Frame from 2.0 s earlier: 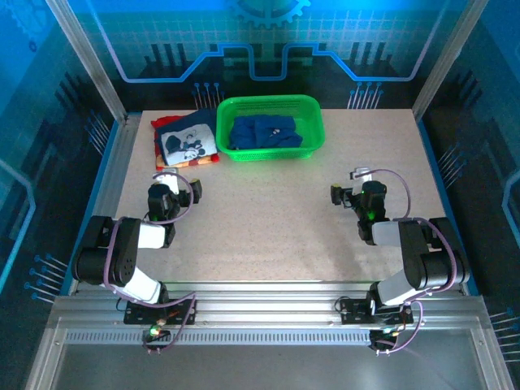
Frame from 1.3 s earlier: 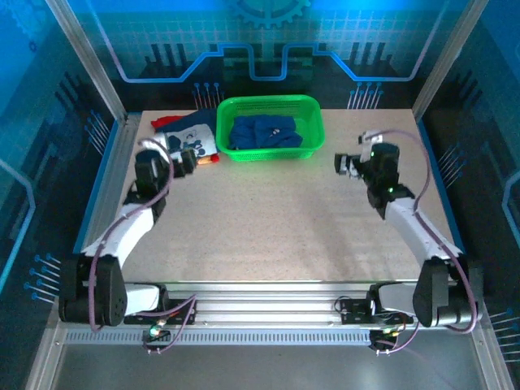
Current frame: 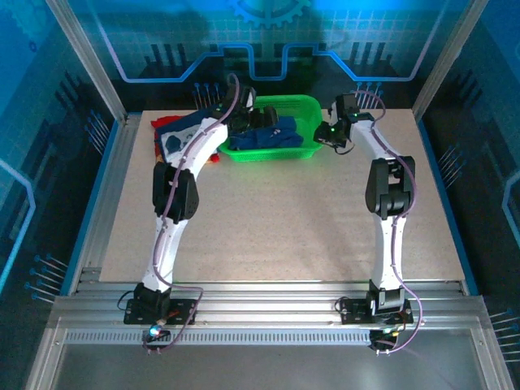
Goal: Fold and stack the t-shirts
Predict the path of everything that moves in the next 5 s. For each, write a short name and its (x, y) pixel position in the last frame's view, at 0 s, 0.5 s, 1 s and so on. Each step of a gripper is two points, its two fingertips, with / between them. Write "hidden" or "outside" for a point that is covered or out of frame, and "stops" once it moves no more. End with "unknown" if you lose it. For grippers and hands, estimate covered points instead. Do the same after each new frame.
blue printed t-shirt: (264, 132) (267, 158) (274, 167) (274, 165) (261, 158) (252, 154) (255, 160) (248, 170) (238, 182) (231, 191) (231, 191)
green plastic basket: (271, 128) (271, 152) (276, 162) (300, 158) (353, 146) (396, 136) (399, 136) stops
robot's left gripper: (249, 125)/(272, 119) (248, 142)/(271, 139) (258, 171)/(271, 171) (270, 132)/(271, 131) (227, 65)/(228, 65) (247, 116)/(248, 116) (253, 137)/(254, 137) (192, 181)/(206, 165) (173, 187)/(193, 170) (186, 187)/(199, 180) (181, 200)/(198, 188)
robot's right gripper: (316, 140)/(322, 142) (323, 170)/(326, 172) (324, 182)/(327, 184) (341, 191)/(343, 193) (379, 188)/(380, 191) (391, 177)/(391, 180) (389, 169)/(388, 195) (350, 161)/(367, 184) (279, 188)/(301, 192) (278, 188)/(293, 191) (280, 188)/(294, 191)

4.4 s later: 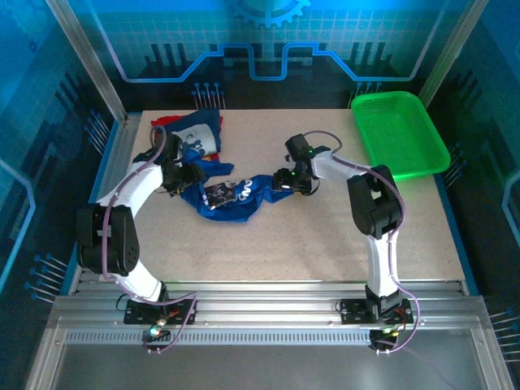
blue printed t-shirt: (231, 191) (231, 191) (231, 191) (231, 191) (231, 189) (232, 187) (238, 180) (252, 166) (263, 154) (271, 158) (278, 162)
robot's left gripper: (183, 188)/(199, 179) (183, 201)/(199, 190) (180, 201)/(192, 191) (187, 205)/(197, 198) (194, 199)/(203, 192) (198, 194)/(198, 194) (188, 152)/(188, 152) (180, 129)/(180, 129) (179, 106)/(179, 106) (166, 71)/(167, 71) (169, 57)/(169, 57)
robot's right gripper: (277, 189)/(294, 191) (280, 188)/(294, 191) (280, 188)/(295, 191) (281, 188)/(295, 191) (281, 188)/(295, 191) (287, 189)/(295, 190) (303, 170)/(303, 170) (348, 133)/(348, 133) (376, 116)/(376, 116) (359, 91)/(359, 91) (325, 69)/(325, 69)

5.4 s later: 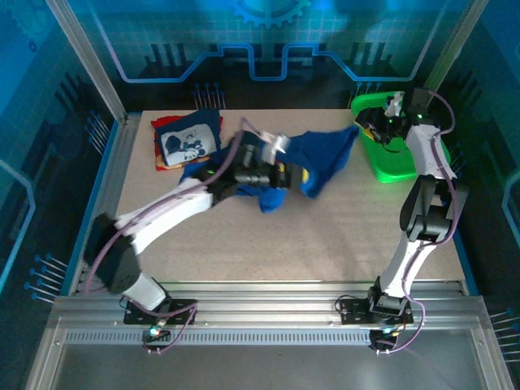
blue printed t-shirt: (284, 165) (279, 176) stops
robot's left gripper: (296, 172)/(306, 173) (260, 144)/(275, 138) (192, 189)/(209, 174) (181, 200)/(196, 186) (180, 201)/(190, 192) (187, 198)/(187, 197) (188, 203)/(188, 203) stops
robot's right gripper: (355, 121)/(363, 130) (354, 140)/(372, 151) (318, 212)/(336, 220) (298, 197)/(316, 200) (313, 196)/(331, 201) (312, 195)/(326, 198) (305, 203)/(316, 204) (305, 203)/(310, 203) (308, 201)/(308, 201) (304, 205)/(314, 205) (309, 208)/(309, 208)

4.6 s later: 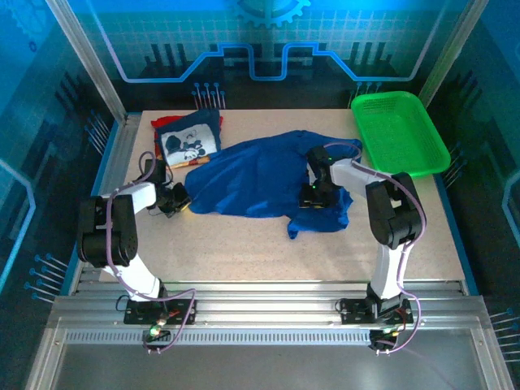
blue printed t-shirt: (279, 179) (279, 181) (280, 183) (280, 184) (279, 184) (275, 163) (271, 156) (266, 155) (266, 143) (273, 113) (275, 130)
robot's left gripper: (187, 203)/(187, 203) (187, 203)/(187, 203) (187, 205)/(187, 204) (185, 206)/(185, 206) (184, 205)/(184, 205) (165, 131)/(165, 131) (154, 90)/(154, 90) (145, 63)/(145, 63) (174, 32)/(174, 32) outside (187, 175)/(192, 169)
robot's right gripper: (304, 206)/(314, 206) (309, 208)/(310, 208) (312, 209)/(314, 209) (322, 229)/(322, 229) (338, 223)/(338, 223) (385, 138)/(386, 138) (410, 93)/(410, 93) (419, 48)/(420, 48) (386, 25)/(386, 25) (431, 2)/(431, 2) (363, 189)/(365, 192)

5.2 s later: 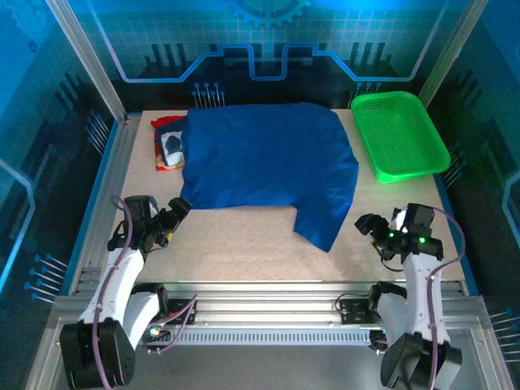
blue printed t-shirt: (273, 163) (270, 167) (269, 167) (269, 167) (269, 167) (269, 168) (268, 168) (269, 172) (272, 183) (274, 188) (274, 182)
robot's left gripper: (173, 227)/(187, 207) (155, 225)/(172, 201) (161, 216)/(174, 195) (167, 205)/(174, 194) (168, 204)/(168, 203) (169, 204)/(169, 203) (171, 202)/(172, 202) (170, 216)/(171, 215) (176, 236)/(176, 236) (175, 242)/(175, 241) (176, 210)/(176, 210)
robot's right gripper: (358, 224)/(371, 241) (335, 216)/(352, 229) (312, 240)/(330, 247) (306, 247)/(324, 252) (301, 256)/(319, 259) (318, 257)/(318, 257) (334, 236)/(335, 236) (365, 237)/(365, 237) (378, 247)/(378, 247) (373, 239)/(373, 239) (366, 205)/(366, 205)

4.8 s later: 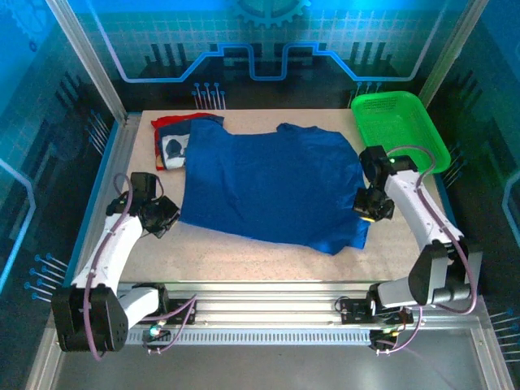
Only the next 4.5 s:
blue printed t-shirt: (274, 185) (275, 177) (275, 174) (275, 172) (275, 171) (273, 171) (272, 171) stops
robot's left gripper: (175, 219)/(175, 219) (177, 200)/(178, 200) (180, 199)/(180, 199) (184, 188)/(185, 188) (197, 180)/(210, 169) (209, 198)/(222, 189) (206, 204)/(218, 195) (199, 203)/(211, 193) stops
robot's right gripper: (367, 218)/(367, 218) (366, 188)/(366, 188) (365, 169)/(365, 169) (359, 162)/(359, 162) (348, 152)/(350, 152) (340, 162)/(357, 164) (352, 199)/(368, 203) (360, 208)/(360, 208) (351, 206)/(364, 211) (352, 213)/(352, 213)

